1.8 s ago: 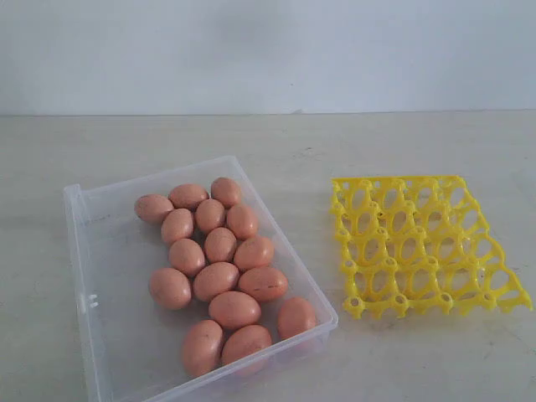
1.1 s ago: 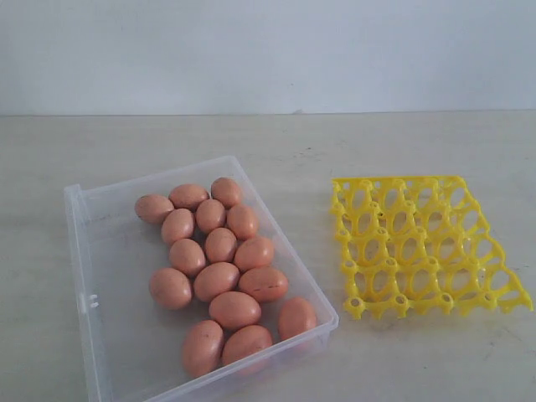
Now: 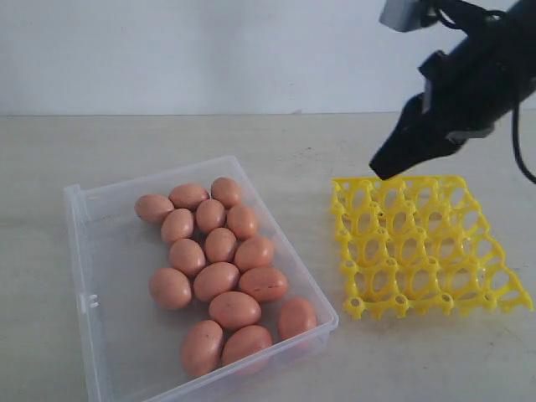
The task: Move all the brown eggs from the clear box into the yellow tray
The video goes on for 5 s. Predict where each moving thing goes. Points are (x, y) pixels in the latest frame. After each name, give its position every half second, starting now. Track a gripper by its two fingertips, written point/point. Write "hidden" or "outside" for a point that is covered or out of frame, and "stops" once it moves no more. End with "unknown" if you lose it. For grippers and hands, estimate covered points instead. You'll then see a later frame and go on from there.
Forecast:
brown egg: (170, 288) (170, 288) hidden hidden hidden hidden (385, 61) (382, 120) (367, 145) (353, 169) (347, 182)
robot's right gripper: (379, 170)/(380, 170) (196, 285)/(208, 246) (127, 291)/(154, 251) (158, 306)/(184, 269) (129, 273)/(155, 246) (143, 144)/(186, 135) (470, 24)/(511, 35) (357, 154)/(378, 145) (343, 168)/(361, 155) (338, 189)/(355, 173) (333, 199)/(349, 184)

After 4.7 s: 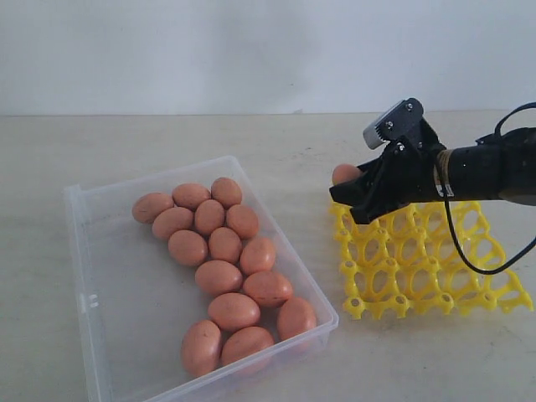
brown egg: (348, 179) (347, 183) (346, 188) (348, 190) (349, 192) (349, 192) hidden (349, 192) stops
robot's right gripper: (333, 192)/(350, 177) (332, 200)/(349, 184) (332, 198)/(355, 177) (334, 160)/(360, 138) (300, 124)/(301, 124) (151, 186)/(151, 186) (277, 68)/(277, 68) (273, 220)/(273, 219) (199, 247)/(207, 224) (204, 277)/(216, 245) (210, 294)/(223, 263)

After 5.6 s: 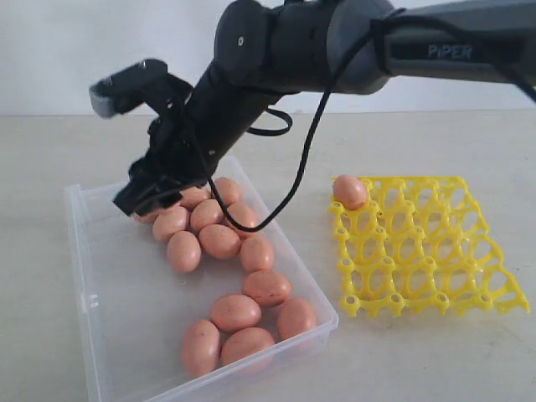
brown egg: hidden (291, 69) (415, 112) (405, 138) (395, 163) (388, 181) (389, 187) (391, 193) stops
robot's right gripper: (134, 204)/(159, 182) (279, 76)/(318, 64) (393, 124)/(422, 117) (366, 178)/(388, 167) (368, 181)/(390, 170) (375, 189)/(397, 177) (370, 197)/(394, 181) (367, 169)/(393, 153) (399, 84)/(403, 83) (327, 80)/(328, 80) (225, 139)/(225, 139)

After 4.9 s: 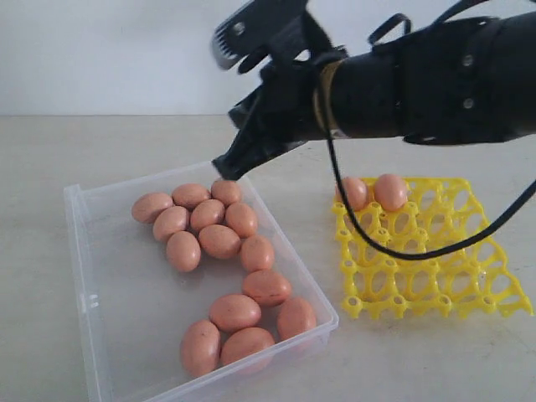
brown egg: (234, 312) (234, 312) (234, 312) (234, 312) (234, 312) (253, 315) (256, 314) (256, 314) (259, 318) (345, 218) (431, 117)
brown egg: (219, 241) (219, 241) (219, 241) hidden hidden hidden hidden hidden (214, 250) stops
robot's right gripper: (233, 118)/(233, 118) (433, 76)/(433, 75) (312, 197)/(312, 197) (237, 298)/(257, 268) (216, 306)/(218, 267) (231, 340)/(239, 303) (211, 312)/(225, 278) (223, 313)/(246, 280) (243, 335)/(263, 302) (251, 343)/(269, 312) (185, 118)/(223, 98)

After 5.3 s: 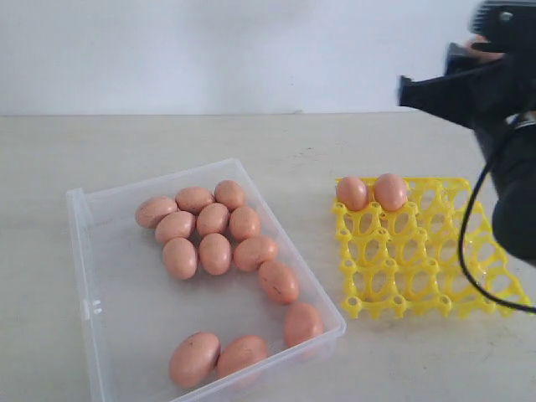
brown egg: (483, 57) (449, 132) (439, 161) (430, 175) (424, 193) stops
robot's right gripper: (464, 53)/(510, 55) (421, 128)/(449, 126) (405, 182)/(425, 175) (406, 183)/(426, 174) (403, 184)/(428, 174) (402, 154)/(432, 147) outside (197, 93)/(198, 92) (237, 220)/(238, 219) (195, 242)/(226, 217) (201, 251)/(235, 234)

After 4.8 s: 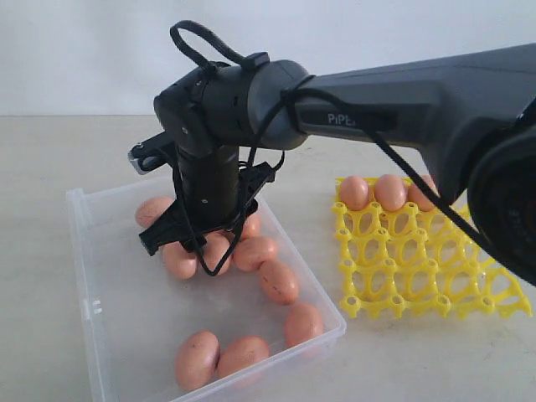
brown egg: (215, 254) (221, 253) hidden hidden hidden hidden (471, 23) hidden hidden hidden hidden
brown egg: (180, 258) (158, 265) (178, 256) (194, 251) (204, 252) (209, 259) (215, 264) stops
robot's right gripper: (198, 250)/(231, 229) (207, 261)/(237, 248) (180, 218)/(211, 204) (365, 126)/(407, 117) outside outside outside (436, 66)/(460, 48) (508, 98)/(533, 94) outside outside

